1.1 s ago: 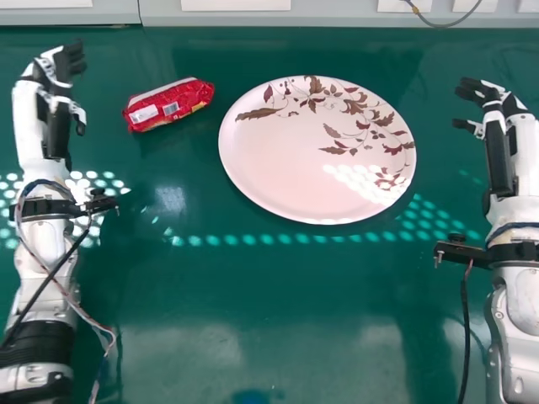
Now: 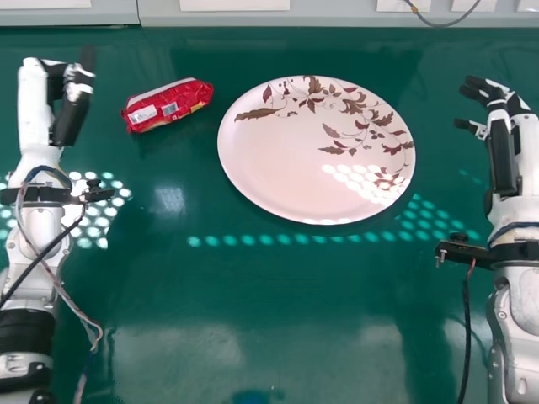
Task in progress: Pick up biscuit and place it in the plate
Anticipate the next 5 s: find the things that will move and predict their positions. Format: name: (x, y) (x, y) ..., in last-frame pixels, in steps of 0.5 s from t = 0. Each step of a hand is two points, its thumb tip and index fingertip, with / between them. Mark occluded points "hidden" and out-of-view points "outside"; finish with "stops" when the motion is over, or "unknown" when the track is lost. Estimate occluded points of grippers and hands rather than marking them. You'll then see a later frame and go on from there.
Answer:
left robot hand: (88, 49)/(71, 88) (135, 68)/(100, 96) (174, 85)/(125, 103) (183, 95)/(131, 103) (183, 110)/(129, 108) (176, 112)/(138, 68) (169, 95)/(132, 42) (173, 85)/(135, 35) (184, 100)/(154, 53) (190, 116)/(161, 75) (187, 119)/(158, 84)
right robot hand: (456, 123)/(461, 89) (456, 124)/(462, 90) (457, 126)/(463, 90) (460, 126)/(465, 92) (463, 127)/(468, 92) (467, 127)/(471, 93) (468, 128)/(473, 93) (467, 128)/(472, 93) (466, 125)/(470, 90) (467, 123)/(470, 87) (473, 118)/(477, 82)

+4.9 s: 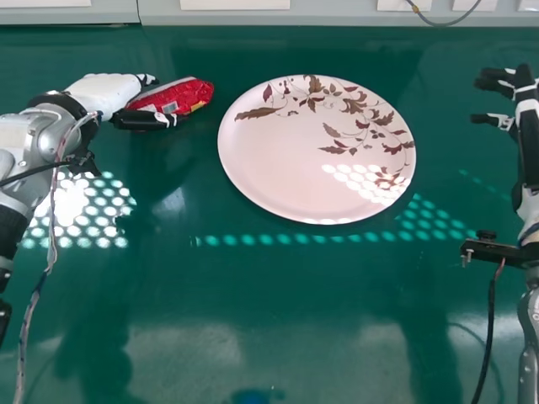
red biscuit packet: (168, 104) (168, 104) (166, 103) (167, 100) (183, 82) (210, 28) (286, 36) (297, 63) (309, 90) (319, 118) (325, 148)
left robot hand: (187, 119)/(158, 82) (185, 119)/(157, 88) (179, 113)/(152, 91) (180, 108)/(154, 89) (197, 89)/(170, 70) (222, 34)/(192, 3) (295, 49)/(269, 13) (306, 76)/(283, 42) (316, 103)/(296, 71) (325, 127)/(309, 92) (328, 141)/(324, 83)
right robot hand: (472, 119)/(476, 83) (478, 117)/(483, 78) (481, 112)/(490, 70) (485, 109)/(494, 67) (487, 106)/(498, 64) (486, 113)/(496, 70) stops

